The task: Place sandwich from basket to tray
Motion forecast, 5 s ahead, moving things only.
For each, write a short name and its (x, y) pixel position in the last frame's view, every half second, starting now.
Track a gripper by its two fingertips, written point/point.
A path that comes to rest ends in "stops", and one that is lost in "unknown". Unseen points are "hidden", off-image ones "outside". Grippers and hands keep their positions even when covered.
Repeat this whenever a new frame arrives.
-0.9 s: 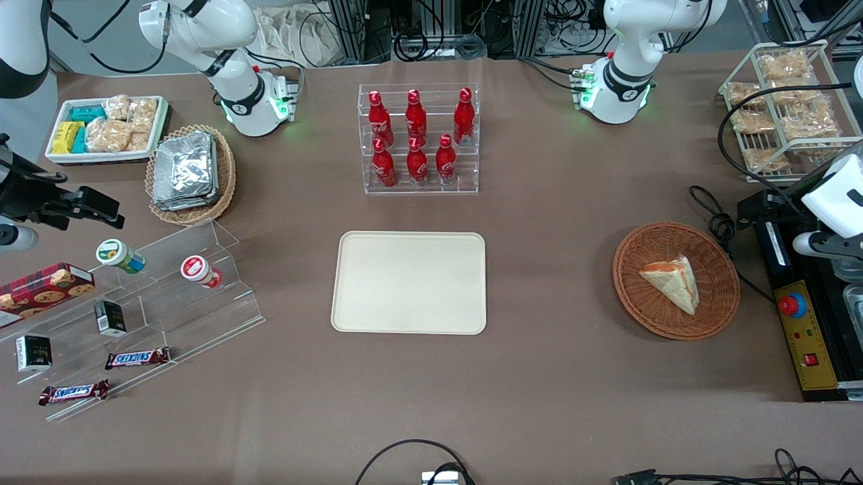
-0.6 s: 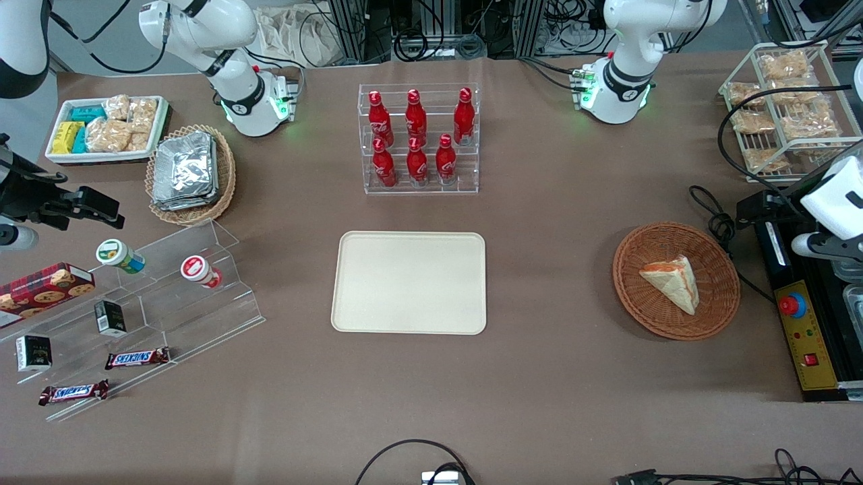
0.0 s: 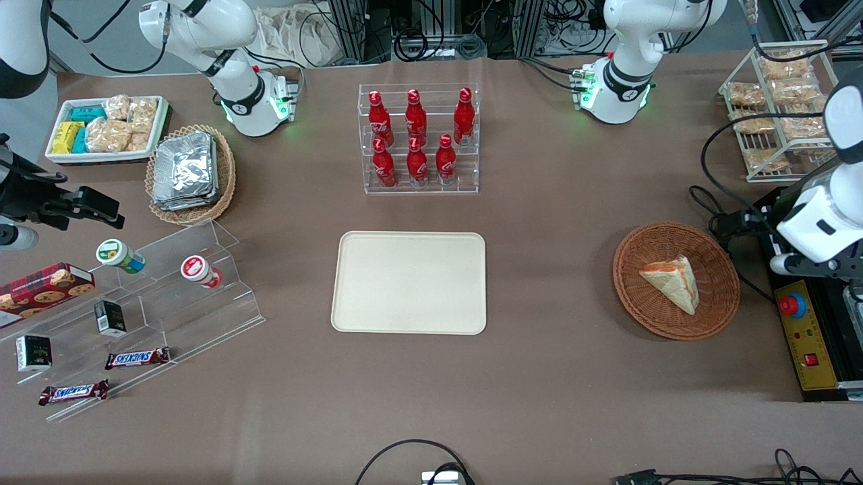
triangular sandwich: (673, 283) (673, 283) (673, 283) (673, 283) (673, 283) (674, 284) (678, 288) (670, 276) (563, 279) hidden (460, 294)
gripper: (720, 235)/(770, 237) (696, 252)/(736, 241) (689, 270)/(720, 249) (681, 282)/(705, 255) (675, 283)/(696, 255) (666, 288)/(686, 262) (673, 285)/(681, 275) (680, 269)/(687, 265) (564, 254)/(574, 253) (475, 281)/(483, 281) (457, 283)/(470, 282)

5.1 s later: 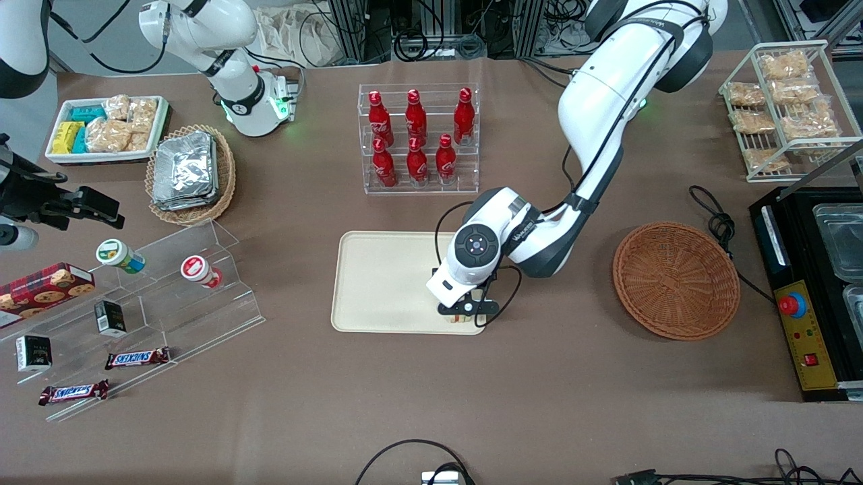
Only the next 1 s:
gripper: (453, 282)/(472, 282) (482, 285)/(522, 279) (587, 249)/(633, 244)

